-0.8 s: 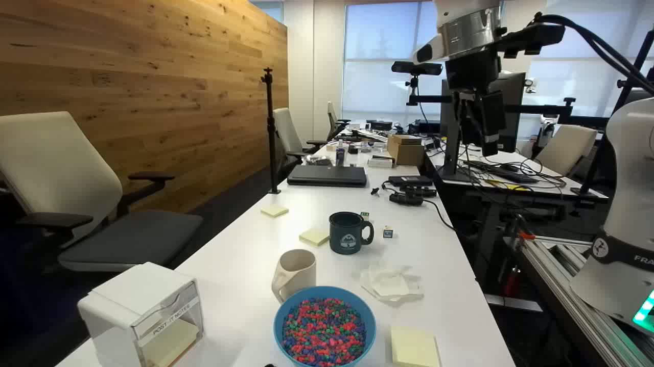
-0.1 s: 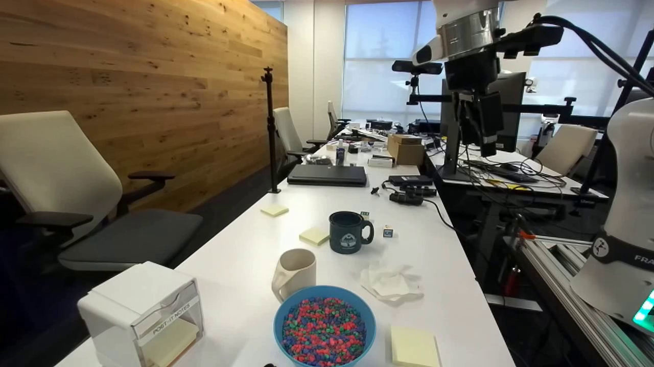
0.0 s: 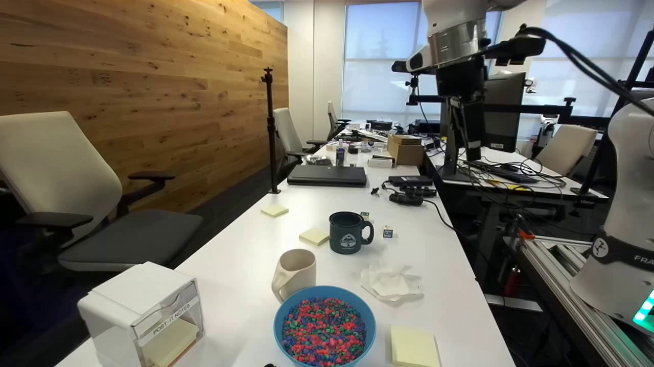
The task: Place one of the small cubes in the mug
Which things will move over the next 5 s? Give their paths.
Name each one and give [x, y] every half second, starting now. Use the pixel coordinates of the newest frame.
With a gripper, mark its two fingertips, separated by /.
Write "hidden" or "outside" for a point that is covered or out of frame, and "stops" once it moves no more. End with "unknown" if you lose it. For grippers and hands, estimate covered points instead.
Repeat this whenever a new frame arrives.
gripper: [461, 147]/[473, 159] [432, 163]/[423, 172] [414, 168]/[398, 173] [408, 170]/[391, 176] [400, 188]/[384, 197] [397, 198]/[381, 208] [399, 206]/[383, 217] [393, 212]/[376, 222] [392, 219]/[375, 230] [397, 223]/[379, 234] [394, 224]/[379, 234]

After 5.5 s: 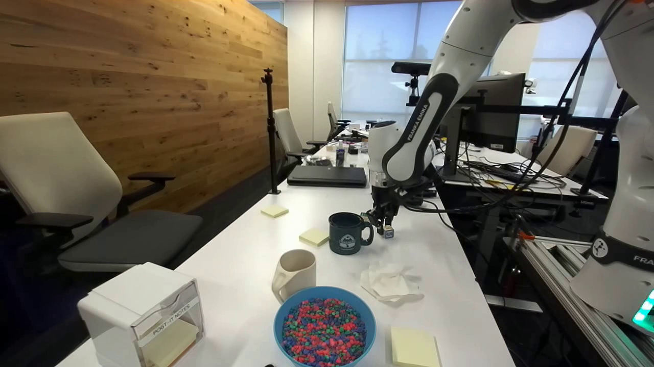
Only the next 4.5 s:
small wooden cube with blue face: [388, 231] [387, 228] [385, 222] [374, 208] [364, 194] [356, 194] [350, 202] [345, 207] [342, 218] hidden
gripper: [387, 228]/[380, 233] [388, 227]/[381, 232] [385, 219]/[377, 223] [381, 194]/[374, 196] [365, 186]/[356, 188] [354, 191]/[346, 194] [349, 200]/[341, 202] [343, 204]/[335, 207] [342, 208]/[333, 211] [347, 202]/[328, 209]

